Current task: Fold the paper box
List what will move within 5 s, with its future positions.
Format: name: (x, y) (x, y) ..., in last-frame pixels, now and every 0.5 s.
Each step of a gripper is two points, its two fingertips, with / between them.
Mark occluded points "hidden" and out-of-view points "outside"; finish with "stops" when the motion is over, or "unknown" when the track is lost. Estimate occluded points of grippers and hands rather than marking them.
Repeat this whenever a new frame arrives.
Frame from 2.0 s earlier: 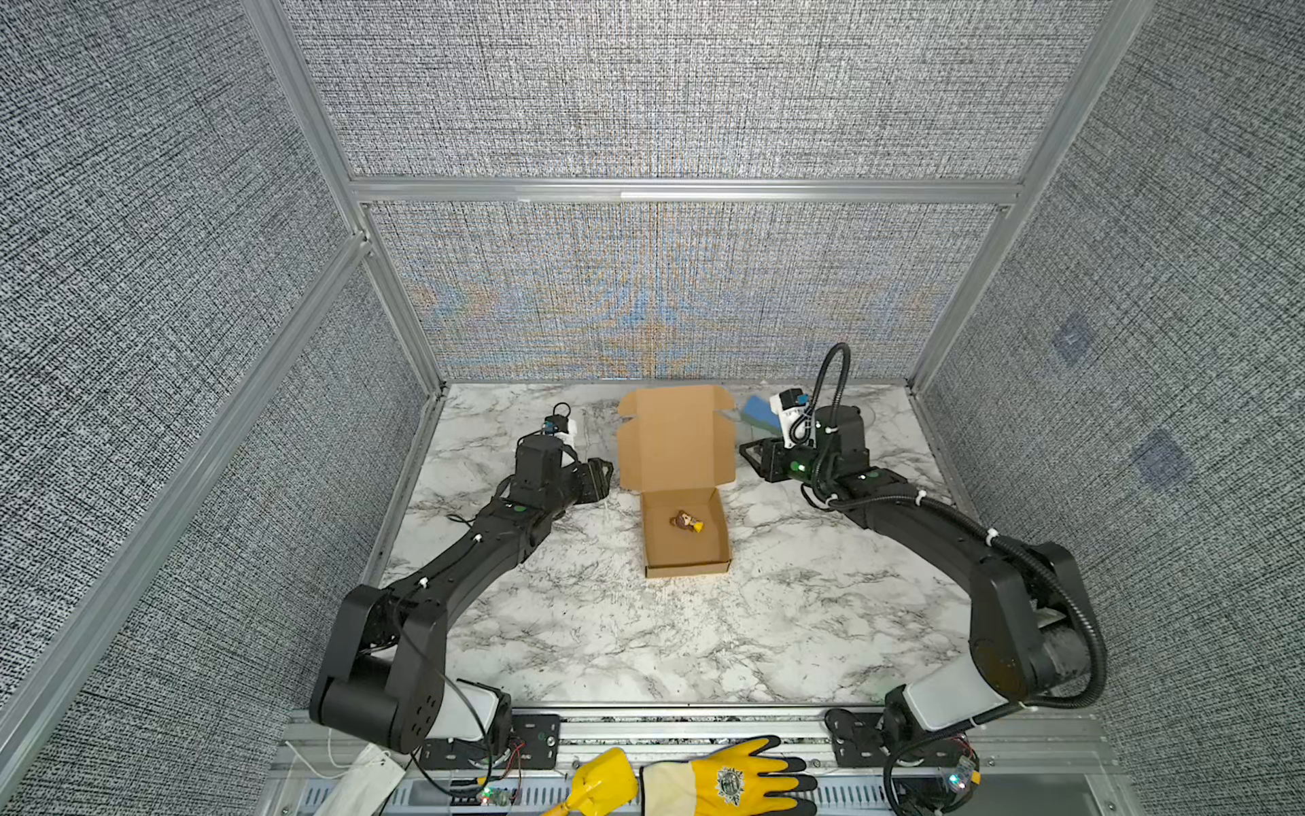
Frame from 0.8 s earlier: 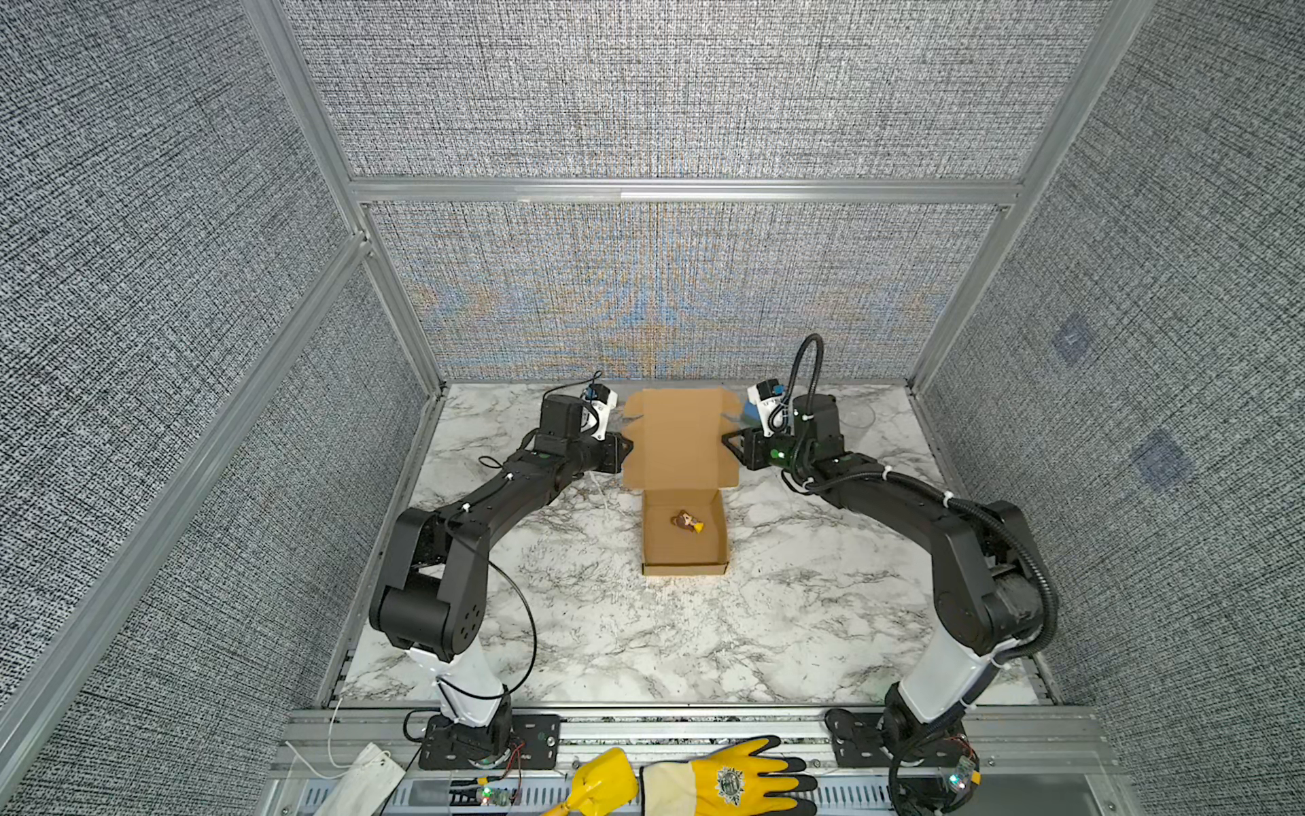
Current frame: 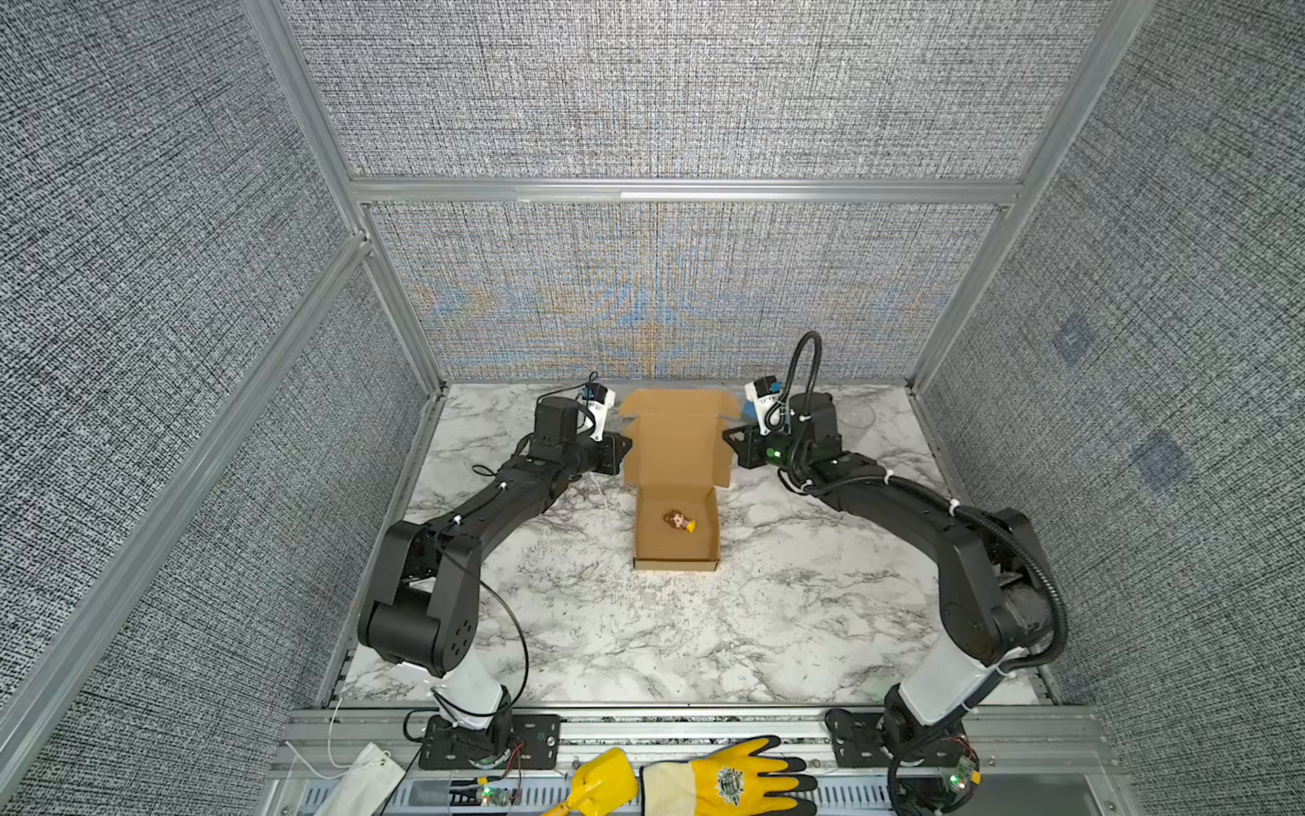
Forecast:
brown cardboard box: (677, 483) (672, 477) (669, 462) (667, 447) (666, 452) (665, 460) (665, 475) (665, 500) (672, 517) (675, 530) (681, 543)
small brown and yellow toy: (679, 522) (674, 514) (671, 502) (669, 490) (669, 495) (668, 503) (667, 516) (665, 537) (672, 550) (675, 557) (683, 541)
robot's left gripper: (626, 442)/(631, 443) (628, 437)/(632, 438) (624, 426)/(626, 426) (618, 409)/(619, 409) (618, 412)/(619, 412) (618, 424)/(620, 424) (620, 444)/(622, 444) (625, 466)/(627, 466) (627, 488)/(629, 488) (630, 502)/(632, 502) (636, 519)/(637, 519)
robot's right gripper: (724, 433)/(726, 433) (719, 433)/(719, 433) (714, 414)/(714, 414) (708, 396)/(709, 396) (705, 400)/(705, 400) (706, 415)/(706, 415) (704, 435)/(704, 435) (709, 463)/(710, 463) (712, 481)/(713, 481) (715, 498)/(715, 498) (717, 512)/(717, 512)

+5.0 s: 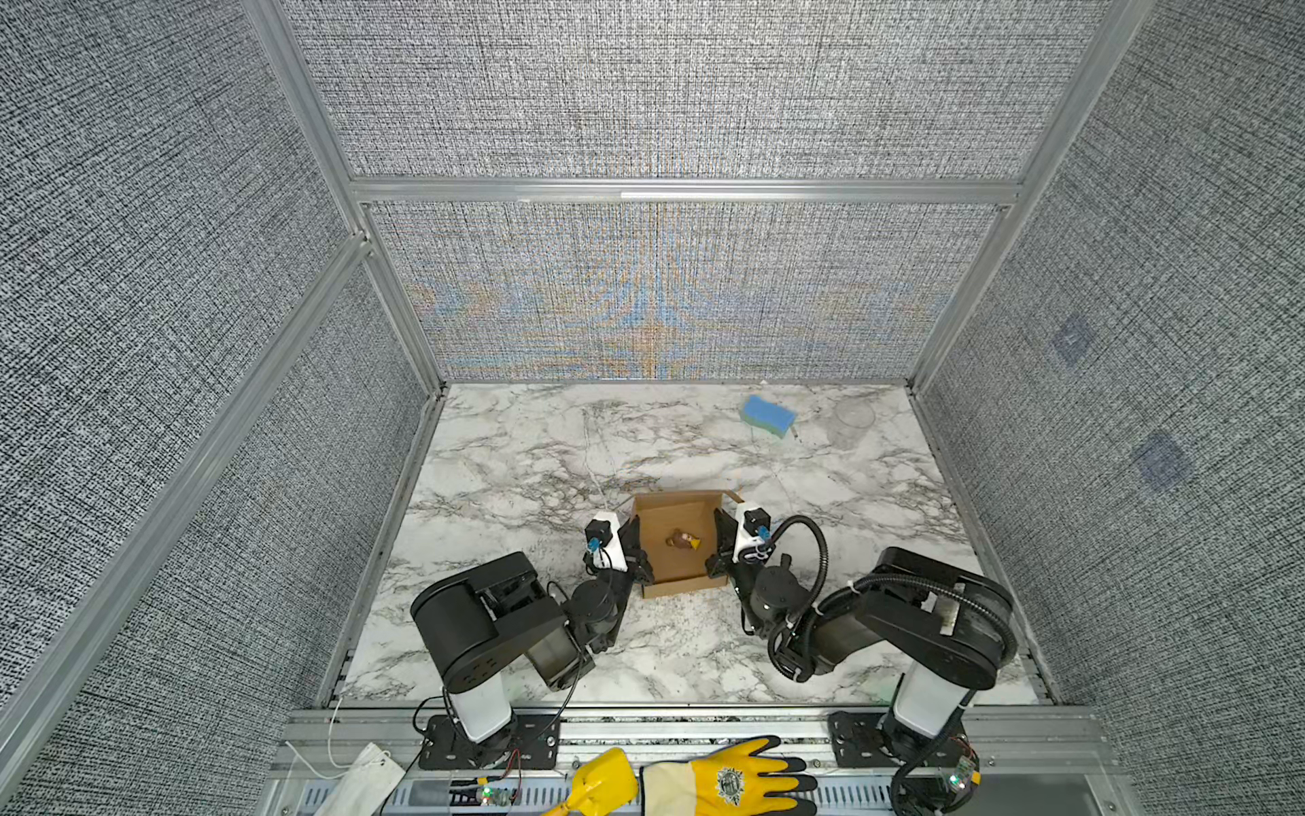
brown cardboard box: (681, 543) (684, 550) (682, 551) (676, 549) (666, 537) (663, 521) (661, 518) (665, 519) stops
robot's left gripper: (636, 519)/(637, 519) (645, 539)/(647, 539) (644, 553)/(662, 558) (634, 577)/(657, 582) (601, 597)/(624, 595) (569, 577)/(592, 569) (577, 521)/(601, 515) (604, 469)/(627, 466) (664, 476)/(685, 479) (669, 513)/(690, 517) (668, 498)/(690, 501)
robot's right gripper: (717, 512)/(717, 512) (725, 533)/(725, 533) (723, 537)/(723, 537) (716, 538)/(716, 538) (705, 519)/(705, 518) (701, 505)/(702, 505) (697, 523)/(717, 515) (714, 533)/(734, 525) (744, 526)/(768, 522) (742, 530)/(767, 528) (727, 530)/(751, 527)

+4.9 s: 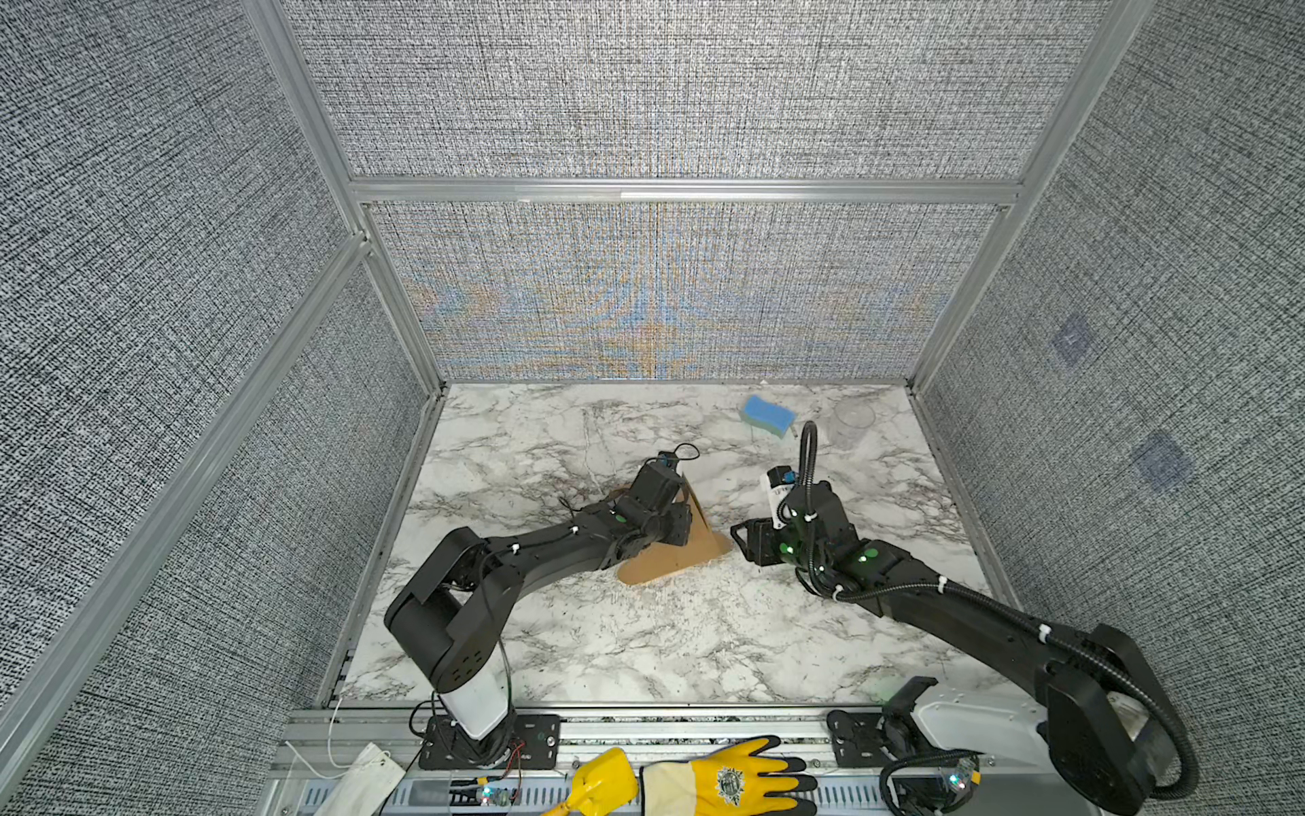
brown cardboard box: (667, 528) (664, 527) (661, 526) (662, 522) (670, 503) (668, 499) stops
robot's left gripper: (670, 514)/(690, 517) (631, 524)/(655, 524) (614, 558)/(638, 556) (624, 520)/(645, 516) (637, 494)/(658, 491) (618, 488)/(642, 483) (606, 528)/(632, 524) (624, 526)/(648, 522) stops
robot's right gripper: (733, 530)/(756, 528) (716, 533)/(739, 530) (705, 542)/(728, 538) (695, 540)/(717, 536) (689, 523)/(712, 520) (690, 495)/(713, 494) (701, 525)/(726, 525) (690, 524)/(713, 525) (688, 520)/(708, 521) (688, 514)/(709, 515) (691, 524)/(708, 525)

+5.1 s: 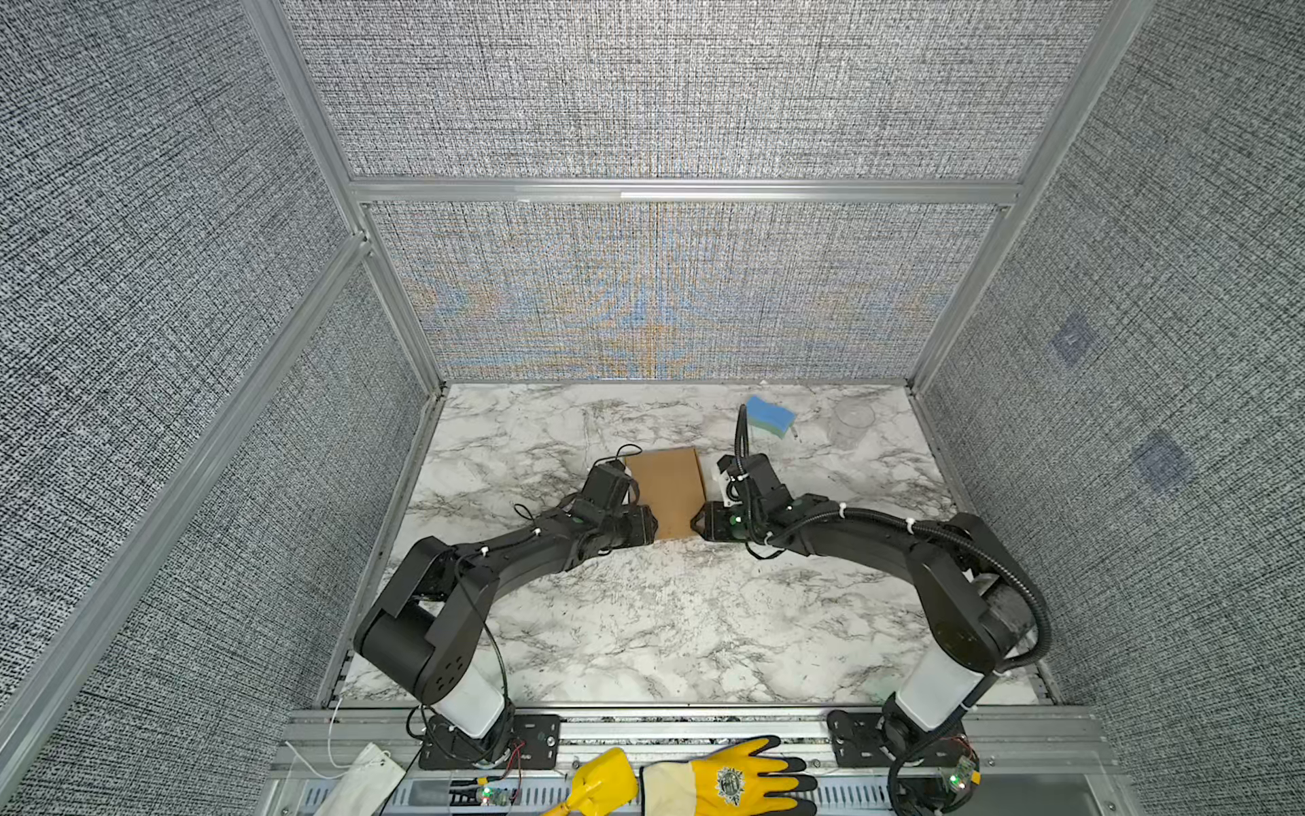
robot's left gripper: (632, 528)/(657, 525) (633, 528)/(658, 526) (633, 527)/(658, 524) (633, 526)/(658, 524) (619, 525)/(646, 522) (619, 490)/(647, 489) (643, 457)/(670, 460) (653, 467)/(677, 473) (664, 459)/(685, 472) stops

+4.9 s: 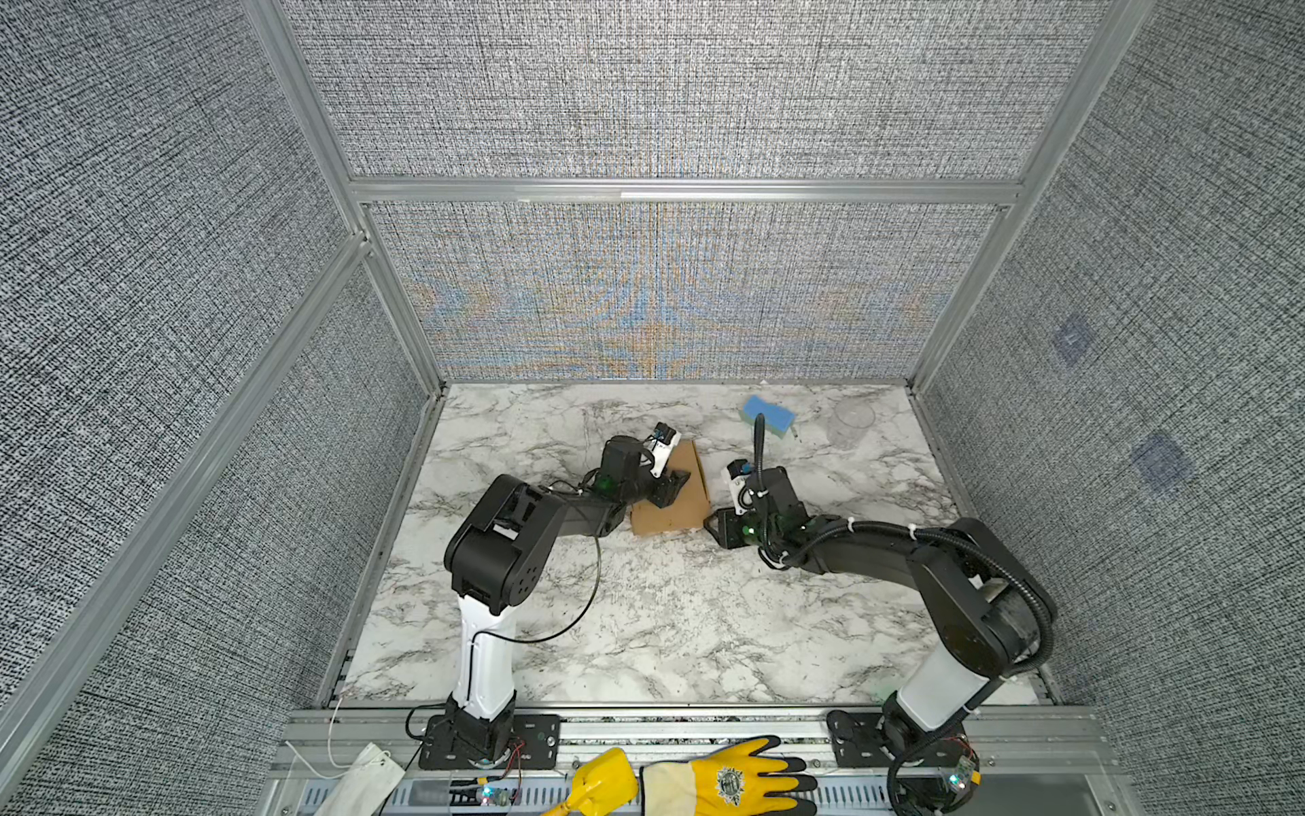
brown cardboard box: (667, 488) (667, 488) (665, 486) (661, 482) (657, 479) (657, 479) (665, 483) (671, 488) (667, 492) (661, 510) (655, 525)
robot's left gripper: (668, 462)/(688, 476) (669, 463)/(689, 476) (670, 468)/(690, 481) (665, 444)/(688, 457) (607, 432)/(635, 436) (615, 440)/(638, 440) (624, 464)/(645, 463) (629, 479)/(650, 478) (628, 500)/(651, 499) (621, 520)/(643, 519) (601, 528)/(628, 526)

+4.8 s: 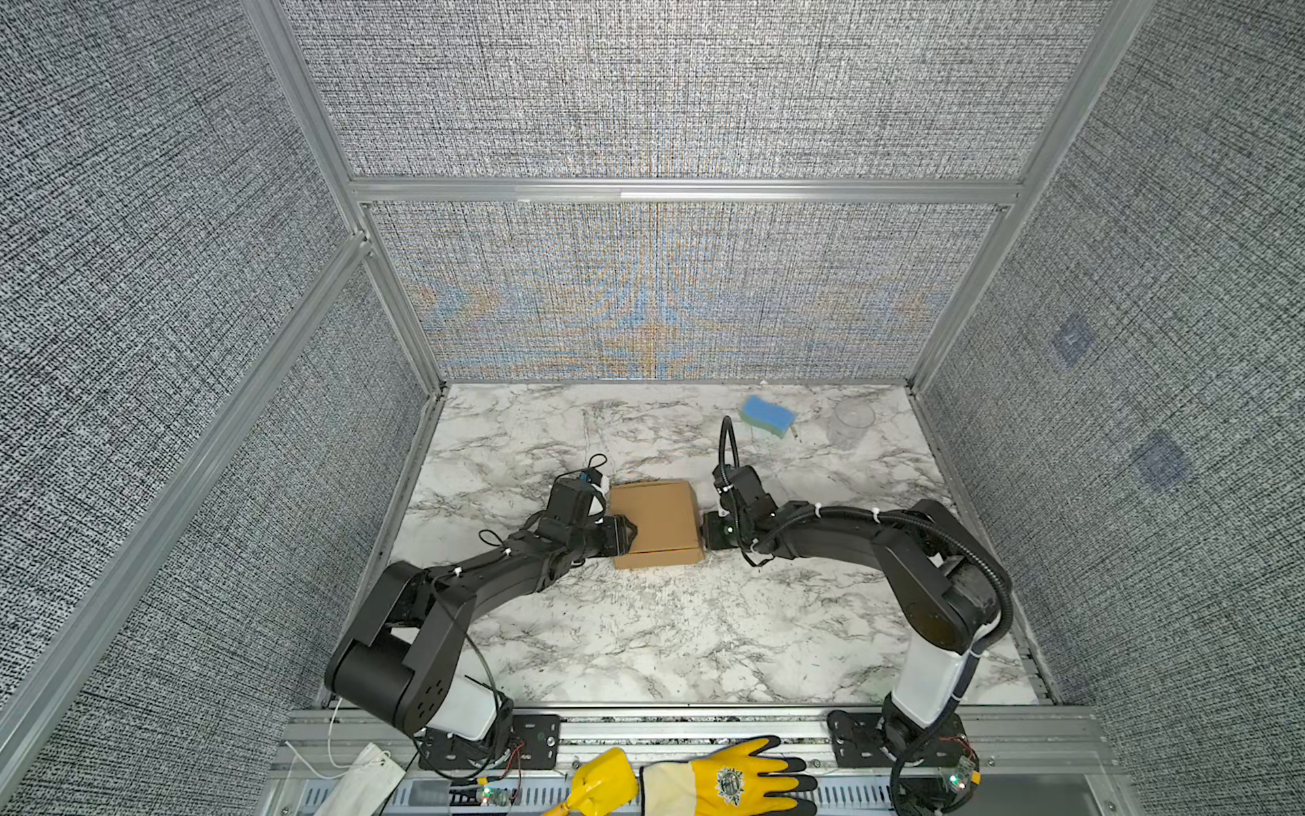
robot's left gripper: (612, 532)/(636, 531) (579, 517)/(607, 512) (567, 513)/(593, 507) (587, 503)/(611, 500) (594, 501)/(618, 499) (587, 506)/(612, 503) (585, 535)/(609, 531) (611, 535)/(635, 533) (608, 534)/(633, 532) (592, 541)/(618, 538) (601, 557)/(626, 553)
robot's right gripper: (702, 532)/(712, 531) (722, 524)/(734, 524) (711, 500)/(721, 500) (699, 497)/(710, 497) (695, 494)/(705, 494) (712, 497)/(722, 498) (730, 529)/(741, 530) (714, 537)/(725, 536) (716, 534)/(729, 535) (729, 539)/(744, 541) (723, 549)/(738, 550)

